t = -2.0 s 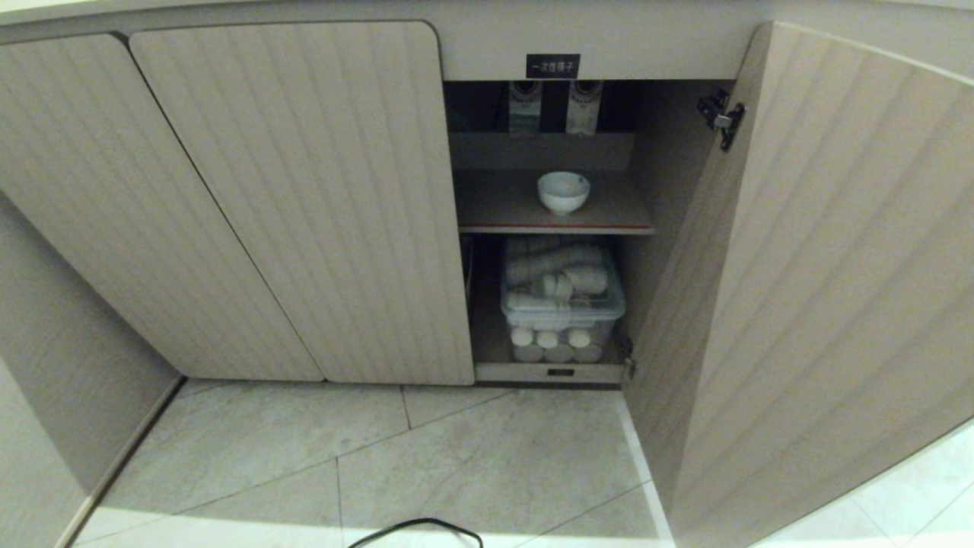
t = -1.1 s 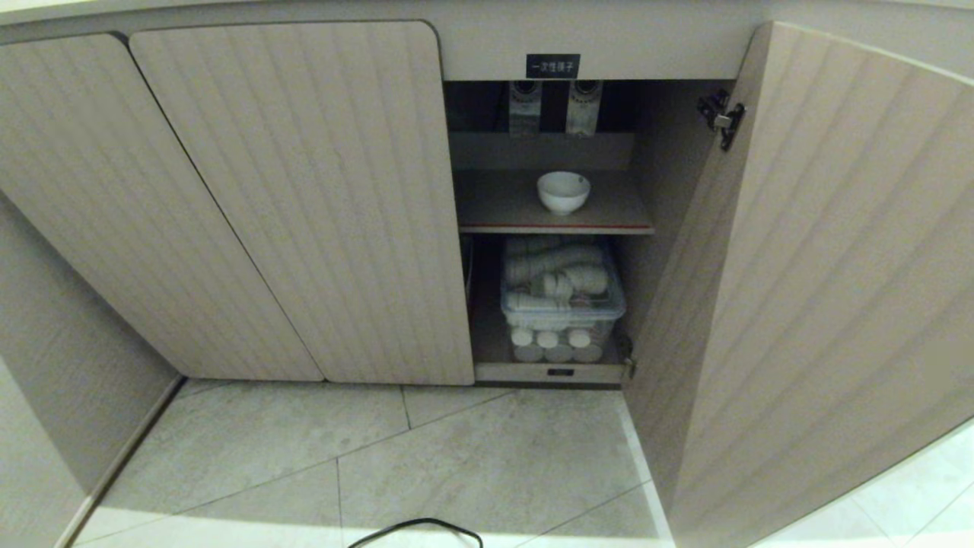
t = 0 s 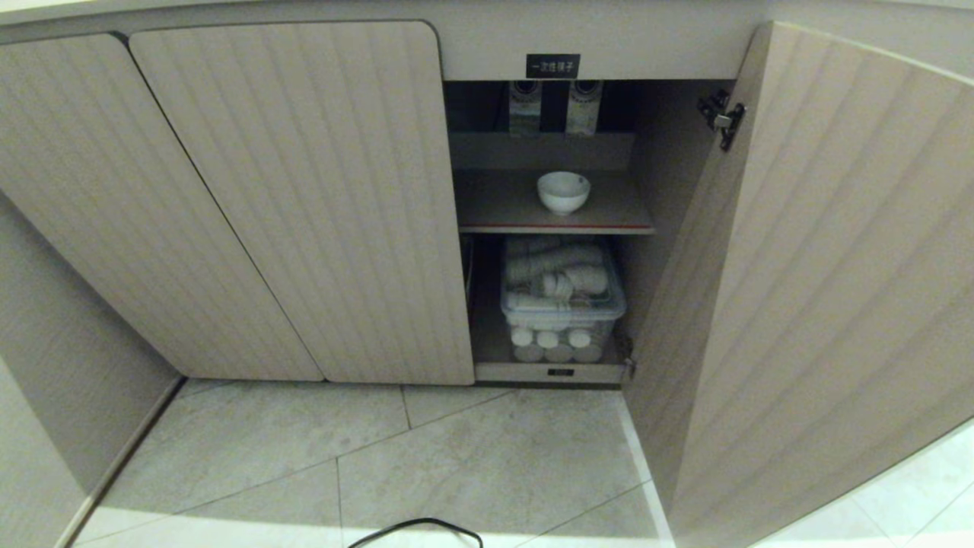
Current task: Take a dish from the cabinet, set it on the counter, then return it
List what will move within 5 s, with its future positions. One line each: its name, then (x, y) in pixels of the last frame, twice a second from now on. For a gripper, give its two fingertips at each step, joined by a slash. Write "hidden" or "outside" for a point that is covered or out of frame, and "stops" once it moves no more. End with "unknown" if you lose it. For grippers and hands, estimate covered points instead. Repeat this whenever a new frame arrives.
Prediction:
white ceramic bowl: (563, 192) (563, 192) (563, 192) (563, 192) (584, 192) (627, 192) (657, 192) (657, 192) (657, 192) (657, 195) (669, 213)

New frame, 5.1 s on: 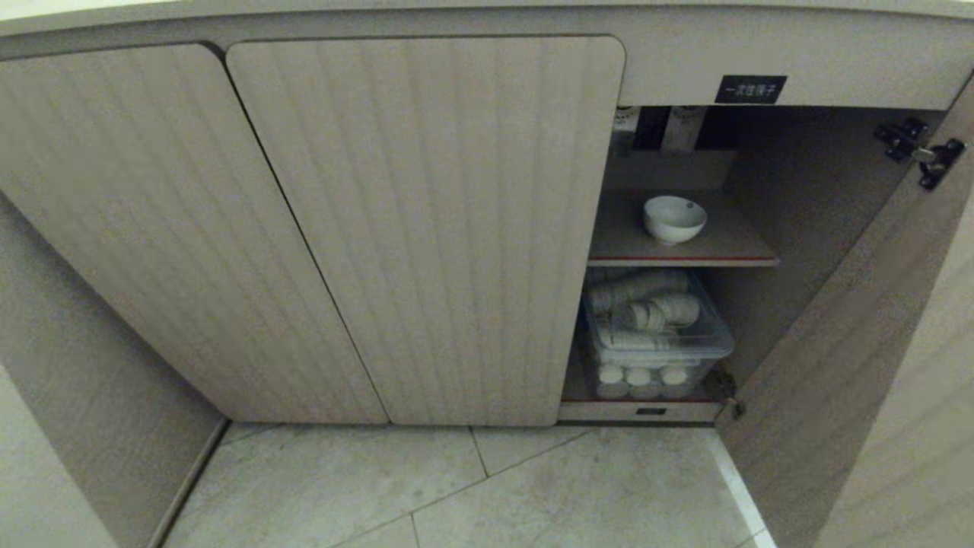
white ceramic bowl: (674, 219) (697, 251) (707, 271) (711, 279) (711, 279) (711, 279) (711, 279) (711, 279) (711, 279) (711, 279) (700, 275)

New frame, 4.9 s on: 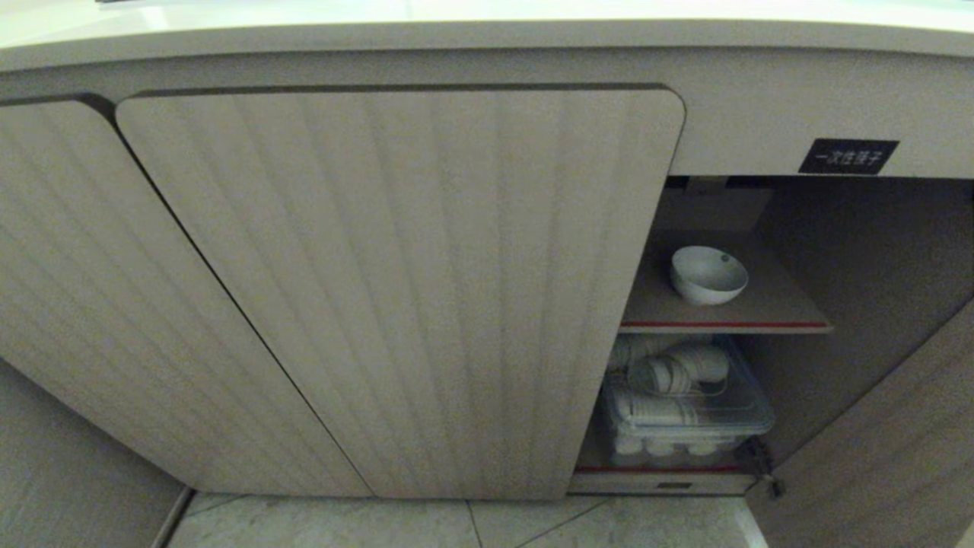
white ceramic bowl: (708, 276) (680, 273) stops
robot's right gripper: outside outside outside outside outside outside outside outside (859, 426)/(862, 426) (772, 354)/(775, 354) (748, 314)/(751, 314)

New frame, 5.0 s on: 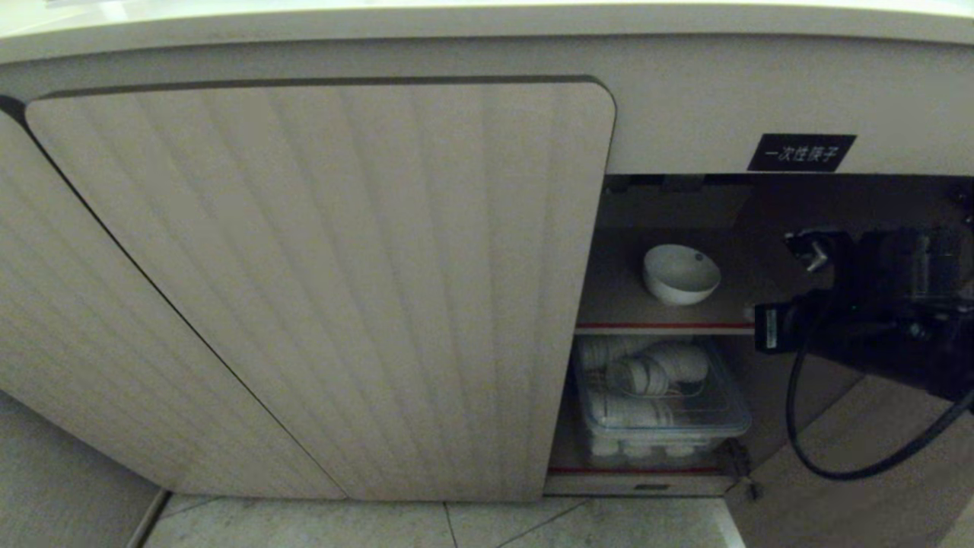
robot's right gripper: (748, 314)/(751, 314) (744, 304)/(747, 304) (754, 292)/(757, 292) (754, 285)/(757, 285) (749, 278)/(752, 278) (740, 274)/(743, 274) (727, 272)/(740, 272) (708, 268)/(756, 269) (701, 261)/(763, 263) stops

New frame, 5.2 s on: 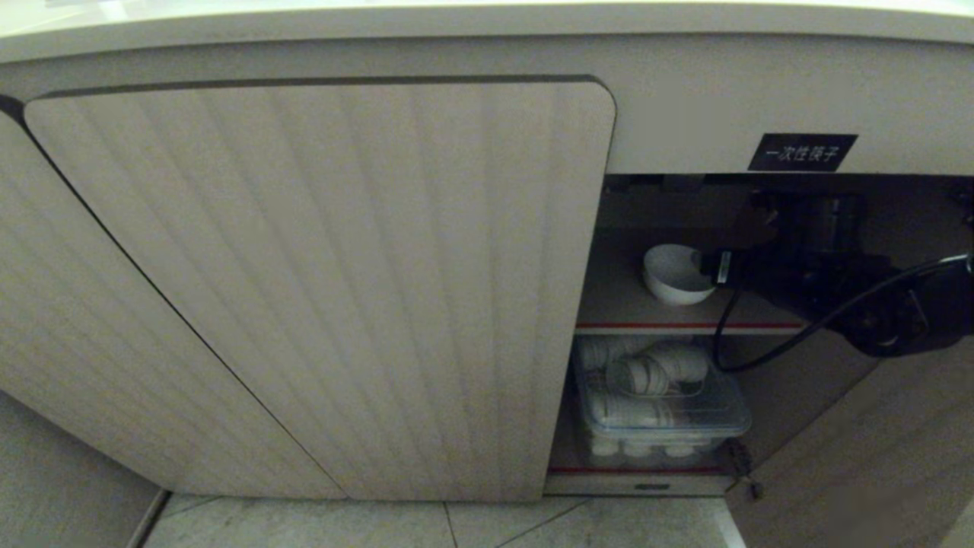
robot's right gripper: (694, 258)/(763, 262) (689, 258)/(756, 265) (687, 259)/(752, 271) (687, 259)/(753, 272) (685, 262)/(750, 274) (681, 268)/(745, 280) stops

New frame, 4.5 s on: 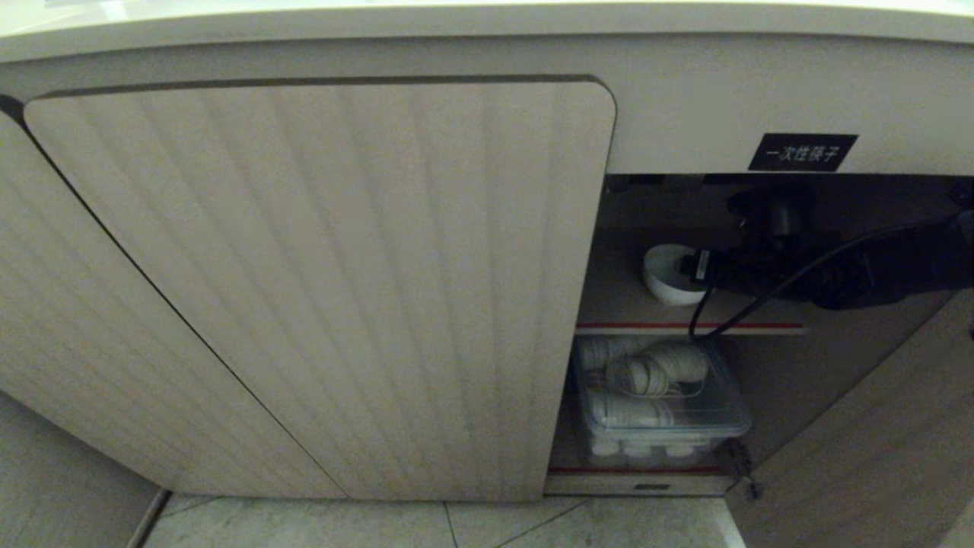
white ceramic bowl: (680, 274) (680, 274) (680, 274) (680, 274) (678, 273) (674, 271) (677, 274) (680, 277) (686, 278) (693, 286) (702, 299)
robot's right gripper: (676, 268)/(739, 278) (676, 268)/(739, 278) (676, 270)/(739, 280) (677, 271)/(738, 280) (702, 274)/(713, 276) (706, 274)/(709, 275) (708, 281)/(711, 281) (712, 280)/(715, 281) (718, 283)/(721, 284) (727, 291)/(730, 292) (737, 307)/(740, 308)

